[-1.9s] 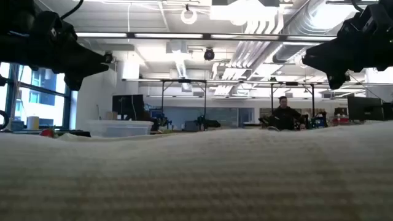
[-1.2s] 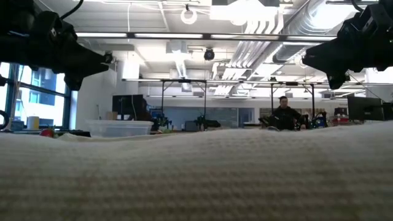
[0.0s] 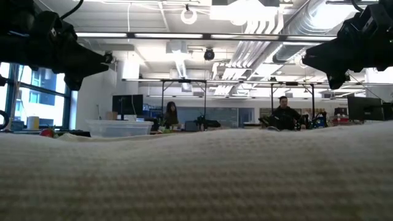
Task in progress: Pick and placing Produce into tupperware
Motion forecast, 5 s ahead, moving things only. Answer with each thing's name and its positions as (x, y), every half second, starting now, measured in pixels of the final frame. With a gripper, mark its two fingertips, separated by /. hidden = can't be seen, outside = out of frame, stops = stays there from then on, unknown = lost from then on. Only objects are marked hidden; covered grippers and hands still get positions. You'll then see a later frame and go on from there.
robot's left gripper: (110, 70)/(108, 63) (113, 51)/(112, 40) (112, 46)/(111, 35) outside (125, 41)/(132, 39) (119, 89)/(126, 89) (103, 108)/(110, 110) (97, 120)/(104, 122) (93, 122)/(101, 124) (85, 123)/(92, 126) (88, 124)/(88, 124)

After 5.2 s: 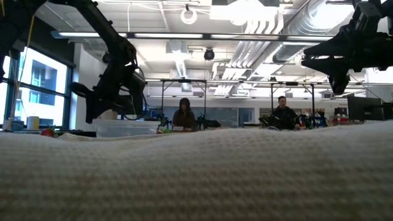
clear plastic container: (127, 130) (127, 130) (127, 130) (133, 130) (155, 130) (177, 130) (190, 130) (197, 130) (204, 130) stops
robot's left gripper: (84, 122)/(85, 122) (73, 111)/(73, 112) (83, 117)/(83, 117) (93, 123)/(93, 123) (122, 131)/(122, 131) (151, 130)/(151, 130) (162, 129)/(162, 129) (165, 129)/(165, 129) (191, 100)/(191, 99) (204, 117)/(204, 117) (213, 128)/(213, 128)

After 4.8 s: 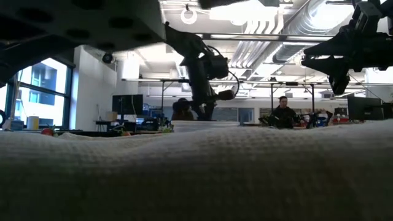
clear plastic container: (205, 130) (200, 130) (199, 130) (201, 130) (203, 130) (203, 130) (203, 130) (203, 130) (209, 130) (219, 130) (219, 130)
robot's left gripper: (208, 128)/(208, 128) (214, 129)/(214, 129) (193, 130)/(193, 130) (195, 130)/(195, 130) (182, 128)/(182, 128) (170, 113)/(170, 113) (146, 119)/(146, 119) (151, 118)/(151, 118) (160, 123)/(160, 123) (163, 125)/(163, 125) (154, 86)/(154, 86)

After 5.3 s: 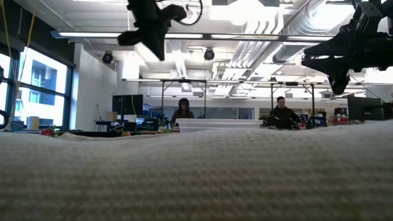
robot's left gripper: (162, 61)/(162, 61) (144, 68)/(144, 68) (138, 104)/(138, 104) (138, 118)/(141, 118) (123, 124)/(126, 125) (133, 121)/(135, 121) (127, 133)/(129, 133) (130, 132)/(132, 132) (127, 133)/(129, 133) (124, 137)/(133, 135) (120, 136)/(130, 135)

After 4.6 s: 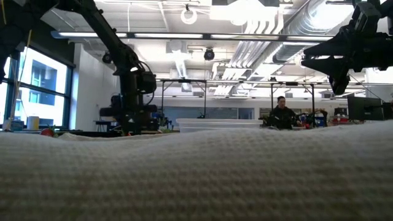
red strawberry: (126, 134) (126, 134) (126, 134) (126, 134) (128, 134) (129, 134) (130, 134) (141, 134) (161, 131) (190, 110) (216, 66)
robot's left gripper: (125, 136)/(134, 135) (119, 136)/(129, 135) (119, 139)/(128, 138) (122, 138)/(131, 137) (122, 138)/(131, 137) (126, 138)/(130, 137) (126, 138)/(131, 137) (134, 138)/(140, 137) (157, 137)/(164, 135) (187, 122)/(192, 118) (217, 64)/(220, 60)

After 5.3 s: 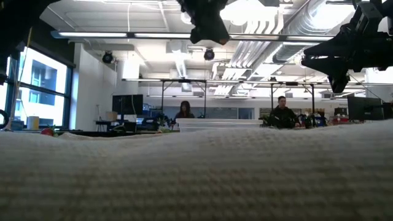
red strawberry: (223, 41) (220, 85) (218, 120) hidden hidden hidden hidden hidden hidden hidden hidden
robot's left gripper: (223, 44)/(226, 40) (216, 98)/(219, 96) (214, 125)/(216, 124) (211, 137)/(213, 136) (211, 137)/(213, 136) (211, 137)/(212, 136) (212, 137)/(213, 136) (213, 136)/(215, 136) (211, 138)/(213, 138) stops

